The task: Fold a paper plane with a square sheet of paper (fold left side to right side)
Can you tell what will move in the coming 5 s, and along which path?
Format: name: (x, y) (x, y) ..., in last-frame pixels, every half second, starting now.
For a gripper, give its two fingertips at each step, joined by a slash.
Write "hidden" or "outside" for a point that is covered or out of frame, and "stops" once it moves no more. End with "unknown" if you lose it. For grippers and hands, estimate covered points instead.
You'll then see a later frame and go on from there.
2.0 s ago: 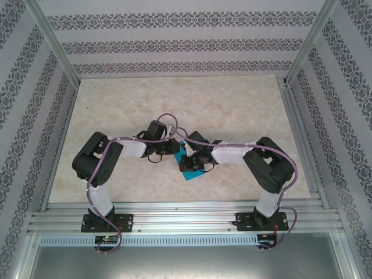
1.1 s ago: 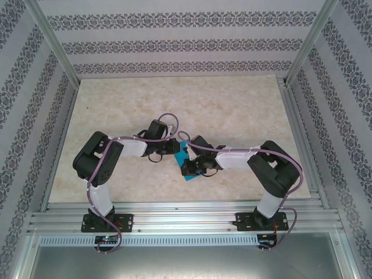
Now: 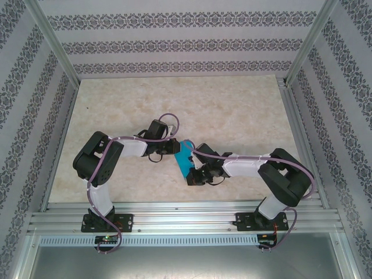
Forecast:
robot's left gripper: (178, 149)/(180, 149) (178, 149)/(180, 149) (175, 148)/(180, 148) (180, 162)/(182, 162) (183, 168)/(185, 167) (181, 165)/(184, 164) (176, 156)/(180, 155) (170, 143)/(175, 142) (164, 144)/(169, 143) (171, 160)/(176, 160) (171, 162)/(176, 161)
robot's right gripper: (188, 184)/(188, 184) (189, 170)/(190, 171) (192, 174)/(193, 174) (192, 174)/(193, 174) (191, 174)/(193, 174) (191, 174)/(193, 174) (190, 174)/(192, 174) (190, 173)/(192, 174) (192, 163)/(198, 164) (194, 154)/(202, 155) (183, 138)/(192, 138)

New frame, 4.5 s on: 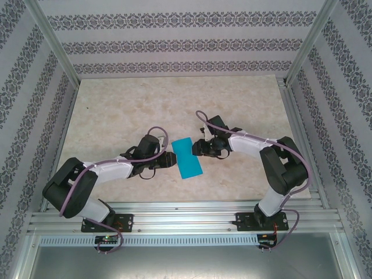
robot's left gripper: (171, 161)/(176, 160) (171, 162)/(176, 161) (171, 162)/(176, 161) (171, 162)/(176, 161) (171, 161)/(176, 160) (172, 158)/(180, 160) (183, 168)/(192, 174) (191, 167)/(202, 175) (194, 169)/(199, 171) (193, 171)/(193, 171) (185, 166)/(185, 166)
robot's right gripper: (194, 153)/(202, 154) (183, 138)/(192, 138) (182, 138)/(189, 138) (184, 143)/(190, 143) (187, 150)/(192, 150) (189, 159)/(193, 160) (190, 159)/(194, 160) (190, 161)/(193, 162) (191, 161)/(193, 162) (191, 162)/(193, 163) (196, 152)/(202, 155)

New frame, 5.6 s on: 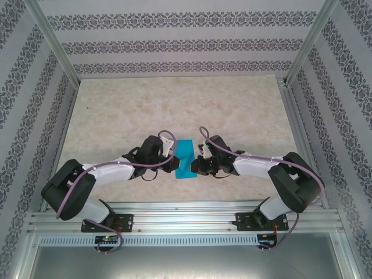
robot's right gripper: (190, 171)/(191, 171) (192, 174)/(192, 175) (192, 176)/(193, 176) (192, 176)/(193, 176) (192, 176)/(193, 176) (191, 176)/(192, 176) (191, 176)/(192, 176) (190, 175)/(192, 176) (190, 164)/(191, 165) (183, 162)/(184, 162) (181, 161)/(182, 161)

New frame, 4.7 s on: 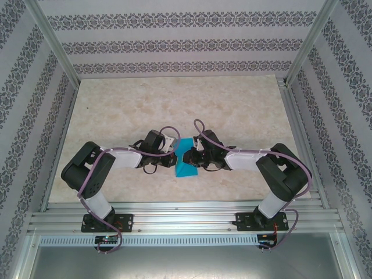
robot's right gripper: (182, 161)/(184, 161) (180, 160)/(181, 161) (180, 160)/(181, 161) (180, 161)/(181, 161) (180, 162)/(181, 163) (179, 161)/(180, 162) (183, 166)/(185, 167) (186, 172)/(187, 173) (186, 172)/(187, 173) (179, 157)/(180, 157) (179, 158)/(180, 159)

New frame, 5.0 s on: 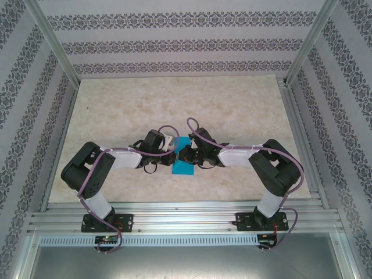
robot's left gripper: (175, 158)/(175, 158) (175, 158)/(175, 158) (175, 158)/(175, 158) (175, 158)/(176, 158) (176, 157)/(176, 157) (173, 152)/(177, 152) (176, 170)/(178, 170) stops

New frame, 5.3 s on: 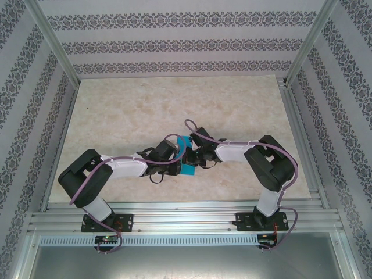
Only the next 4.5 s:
robot's left gripper: (178, 170)/(179, 170) (179, 170)/(180, 170) (179, 169)/(180, 170) (179, 170)/(180, 170) (175, 173)/(177, 173) (167, 176)/(168, 176) (171, 167)/(175, 167) (178, 170)/(181, 170) stops
robot's right gripper: (183, 163)/(184, 163) (192, 157)/(192, 157) (200, 148)/(201, 148) (186, 159)/(187, 159) (187, 159)/(188, 159) (187, 159)/(188, 159) (187, 159)/(188, 159) (187, 159)/(188, 159) (183, 162)/(184, 162) (182, 164)/(183, 165)

